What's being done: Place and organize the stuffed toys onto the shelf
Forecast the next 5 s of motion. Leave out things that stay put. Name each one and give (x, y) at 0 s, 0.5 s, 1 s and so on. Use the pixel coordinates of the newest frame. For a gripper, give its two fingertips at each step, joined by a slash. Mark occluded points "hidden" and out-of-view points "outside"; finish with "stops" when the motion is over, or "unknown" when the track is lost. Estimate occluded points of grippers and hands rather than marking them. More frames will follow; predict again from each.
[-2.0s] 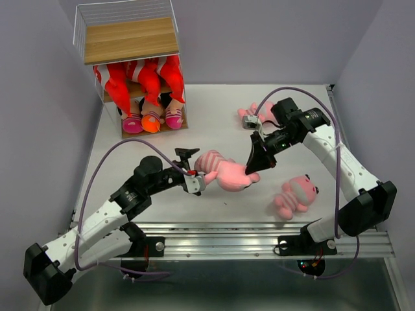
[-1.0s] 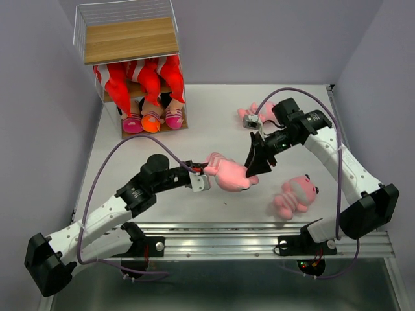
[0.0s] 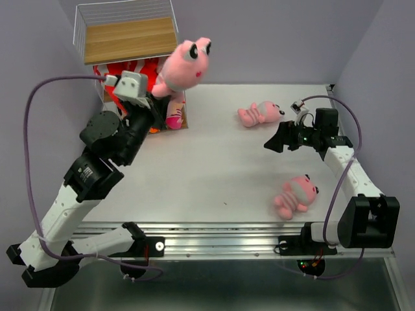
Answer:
pink striped plush toy: (182, 70) (124, 32) (105, 29) (95, 33) (90, 35) (89, 35) (96, 35) (93, 37) (93, 37) (93, 36) (99, 32)
robot's left gripper: (167, 93)/(168, 93) (113, 47)/(113, 47) (101, 52)/(102, 51) (97, 56)/(98, 55) (96, 60)/(98, 57) (91, 63)/(99, 54) (89, 59)/(99, 44) (84, 58)/(96, 39) (81, 53)/(89, 43) (80, 50)/(84, 44) (86, 38)/(87, 37)
robot's right gripper: (264, 145)/(277, 141) (264, 145)/(277, 139) (266, 143)/(280, 136) stops

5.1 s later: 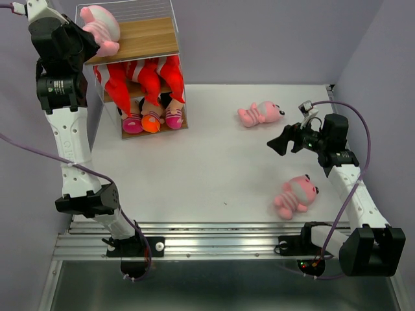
pink striped plush toy: (100, 31) (95, 32) (96, 33) (96, 34) (94, 35) stops
robot's left gripper: (89, 35)/(90, 34) (82, 40)/(83, 39) (79, 50)/(80, 49) (80, 49)/(80, 49) (86, 44)/(86, 44) (87, 48)/(87, 48) (79, 54)/(93, 44) (69, 58)/(94, 40) (67, 76)/(93, 57) (134, 129)/(155, 124) (169, 161)/(183, 158)
robot's right gripper: (267, 142)/(282, 135) (267, 142)/(282, 135) (267, 142)/(282, 135) (267, 142)/(282, 135) (267, 142)/(282, 135) (267, 142)/(282, 135) (267, 142)/(282, 135) (267, 142)/(282, 135) (265, 148)/(278, 137) (265, 147)/(278, 139) (271, 107)/(286, 113)

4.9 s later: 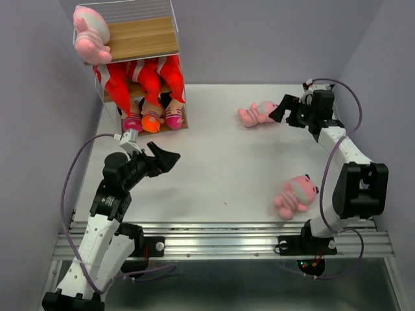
pink striped plush toy: (261, 114) (261, 114) (260, 124) (264, 140) (266, 154) (267, 154) (266, 153) (264, 155) (243, 148) (199, 98) (143, 43)
robot's left gripper: (164, 158)/(179, 155) (173, 169)/(186, 165) (183, 168)/(195, 164) (212, 170)/(224, 165) (247, 166)/(256, 160) (245, 170)/(255, 164) (249, 168)/(255, 164) (252, 167)/(252, 167) (229, 159)/(229, 159) (184, 115)/(184, 115) (129, 61)/(129, 61)
robot's right gripper: (270, 115)/(286, 119) (267, 102)/(282, 109) (271, 114)/(271, 114) (273, 128)/(273, 128) (271, 140)/(271, 140) (272, 138)/(272, 138) (271, 139)/(272, 138) (270, 142)/(272, 139) (269, 141)/(279, 130) (268, 146)/(279, 136) (268, 146)/(280, 136)

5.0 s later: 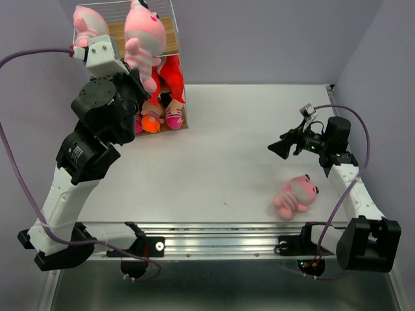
pink striped plush toy: (144, 44) (132, 25) (124, 25) (121, 26) stops
robot's left gripper: (135, 69)/(135, 69) (125, 41)/(125, 41) (121, 38)/(121, 38) (117, 37)/(117, 37) (118, 39)/(118, 39) (116, 40)/(117, 40) (111, 42)/(120, 38) (107, 44)/(123, 35) (102, 45)/(127, 32) (98, 42)/(124, 28) (91, 48)/(120, 35)

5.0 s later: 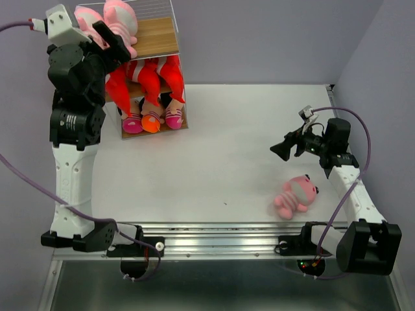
pink striped plush toy: (296, 196) (296, 196) (296, 196) (290, 185) (284, 172) (281, 166) (278, 167) (276, 169) (274, 170) (271, 169) (261, 156)
robot's left gripper: (91, 48)/(120, 36) (136, 122)/(158, 126) (176, 167)/(188, 169) (218, 185)/(231, 187) (246, 187)/(260, 186) (259, 180)/(275, 175) (259, 181)/(273, 177) (258, 181)/(274, 175) (258, 181)/(273, 175) (264, 179)/(264, 179) (252, 173)/(252, 173)
robot's right gripper: (270, 147)/(284, 137) (282, 159)/(295, 145) (295, 186)/(309, 173) (298, 187)/(299, 187) (289, 163)/(290, 163) (287, 158)/(287, 158) (282, 162)/(282, 162) (281, 163)/(282, 163) (279, 164)/(280, 163) (276, 167)/(278, 164) (268, 163)/(283, 147)

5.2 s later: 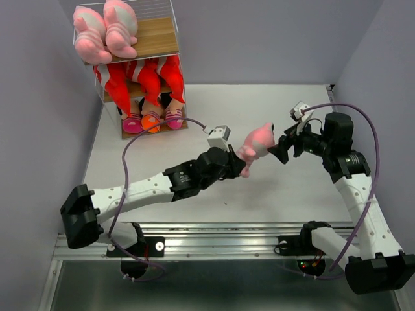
pink striped plush toy: (255, 148) (210, 82) (168, 25) (164, 21) (156, 20) (155, 21) (155, 23) (158, 29) (157, 29) stops
robot's left gripper: (244, 163)/(244, 163) (200, 103)/(200, 103) (162, 48)/(162, 48) (161, 41)/(161, 41) (154, 40)/(154, 40) (153, 42)/(155, 39) (151, 44)/(157, 35) (149, 45)/(157, 32) (150, 45)/(159, 29) (152, 46)/(159, 34) (149, 44)/(155, 34)
robot's right gripper: (268, 148)/(284, 132) (267, 156)/(284, 145) stops

